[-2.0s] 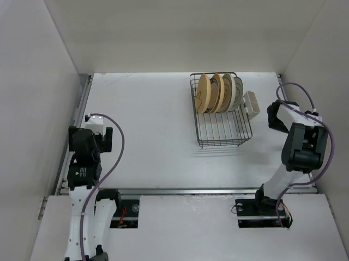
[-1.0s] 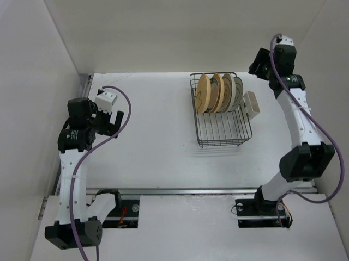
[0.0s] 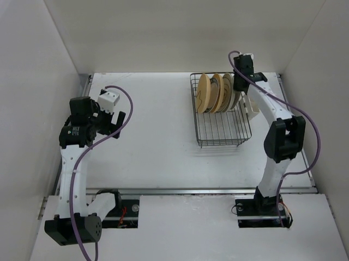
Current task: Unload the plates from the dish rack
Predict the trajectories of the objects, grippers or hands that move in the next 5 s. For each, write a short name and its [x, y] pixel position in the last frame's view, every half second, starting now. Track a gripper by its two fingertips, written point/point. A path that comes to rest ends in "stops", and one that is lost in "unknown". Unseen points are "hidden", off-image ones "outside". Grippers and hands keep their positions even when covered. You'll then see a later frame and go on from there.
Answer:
white plate with thin dark rim: [234, 94] [204, 75] [172, 95] [155, 121] [147, 120] [138, 118] [134, 121] stops
cream plate: [228, 93] [228, 93] [228, 93] [228, 93] [228, 93] [228, 93] [228, 93] [228, 93] [229, 90] [233, 75] [185, 86]
robot's left gripper: [100, 118]/[121, 127] [110, 115]/[129, 119] [129, 111]/[142, 112] [139, 123]/[142, 123] [137, 120]/[138, 120] [124, 125]/[125, 124] [120, 129]/[125, 125] [110, 124]/[118, 120] [105, 118]/[114, 115] stops
robot's right gripper: [242, 87]/[242, 87] [258, 49]/[258, 49] [169, 107]/[169, 107] [163, 114]/[163, 114] [167, 106]/[176, 105] [228, 71]/[244, 74] [231, 87]/[238, 88] [235, 85]/[237, 85] [236, 84]/[237, 84] [256, 67]/[256, 67] [222, 59]/[222, 59]

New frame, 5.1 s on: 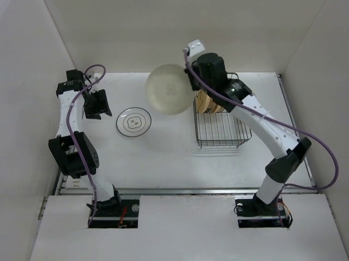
cream plate: [171, 89] [158, 149] [161, 156] stops
white plate with thin dark rim: [222, 95] [224, 95] [224, 95] [224, 95] [224, 95] hidden hidden [152, 110] [143, 126] [138, 122] [132, 119]
robot's left gripper: [101, 118]/[111, 115] [95, 118]/[104, 114] [93, 118]/[103, 115] [92, 118]/[102, 115] [90, 119]/[101, 116] [91, 120]/[102, 117] [100, 115]/[115, 113] [118, 114]/[131, 115] [130, 127]/[131, 127] [121, 118]/[122, 117] [115, 122]/[124, 120]
robot's right gripper: [191, 76]/[191, 76] [170, 139]/[170, 139] [166, 130]/[177, 122] [235, 65]/[249, 71] [230, 98]/[232, 98] [235, 92]/[235, 92] [252, 63]/[252, 63] [163, 114]/[163, 114] [157, 124]/[157, 124] [157, 113]/[166, 110] [170, 94]/[183, 91]

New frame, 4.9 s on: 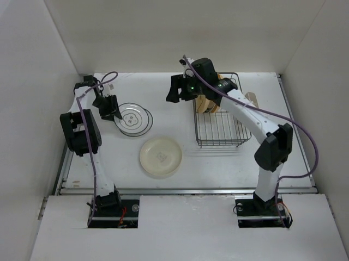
yellow plate: [218, 94] [218, 94] [218, 94] [219, 93] [219, 81] [221, 65] [157, 145] [154, 162] stops
robot's left gripper: [117, 120]/[122, 118] [115, 124]/[127, 124] [105, 114]/[118, 114] [105, 119]/[118, 120] [105, 119]/[118, 120] [104, 118]/[118, 118] [102, 117]/[115, 117] stops
robot's right gripper: [167, 99]/[178, 96] [211, 75]/[227, 78] [223, 86]/[230, 88] [227, 89]/[227, 89] [234, 75]/[235, 75] [241, 61]/[241, 61] [167, 131]/[167, 130] [165, 143]/[174, 133] [201, 76]/[214, 76] [211, 92]/[219, 94] [216, 93]/[217, 93]

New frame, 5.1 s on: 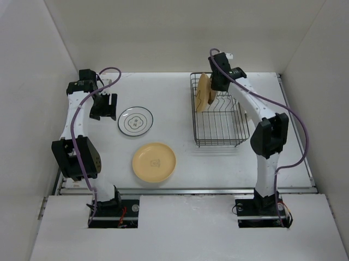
white plate with green lettered rim: [212, 89] hidden [152, 118] [152, 119] [145, 116] [134, 116] [134, 120] stops
yellow plate: [203, 93] [203, 93] [203, 93] [203, 93] [203, 93] [203, 93] [203, 93] [203, 92] [206, 81] [188, 99] [157, 154]
robot's left gripper: [101, 119]/[115, 119] [112, 112]/[129, 114] [129, 116]/[142, 118] [139, 120]/[140, 120] [129, 116]/[130, 115] [121, 121]/[128, 118] [108, 121]/[126, 120] [100, 114]/[120, 115] [100, 115]/[120, 117] [98, 116]/[119, 117] [94, 118]/[115, 118]
robot's right gripper: [218, 88]/[219, 88] [219, 61]/[220, 61] [162, 118]/[162, 117] [158, 117]/[159, 117] [156, 107]/[165, 106] [173, 92]/[187, 92] [196, 79]/[214, 82] [209, 95]/[210, 95] [216, 82]/[218, 82] [186, 95]/[188, 94] [163, 152]/[169, 145]

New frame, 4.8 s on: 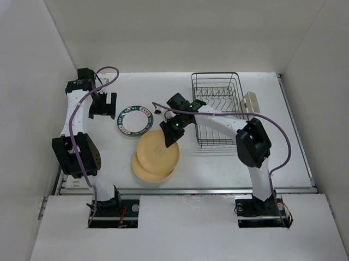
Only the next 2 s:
yellow plate: [158, 152] [156, 158] [154, 161] stops
robot's left gripper: [94, 117]/[115, 118] [94, 118]/[115, 118] [92, 120]/[113, 121] [74, 122]/[97, 120] [72, 121]/[94, 119]
robot's right gripper: [167, 146]/[168, 145] [167, 147]/[177, 137] [172, 127]/[189, 119] [272, 89]/[286, 102] [275, 88]/[289, 102]

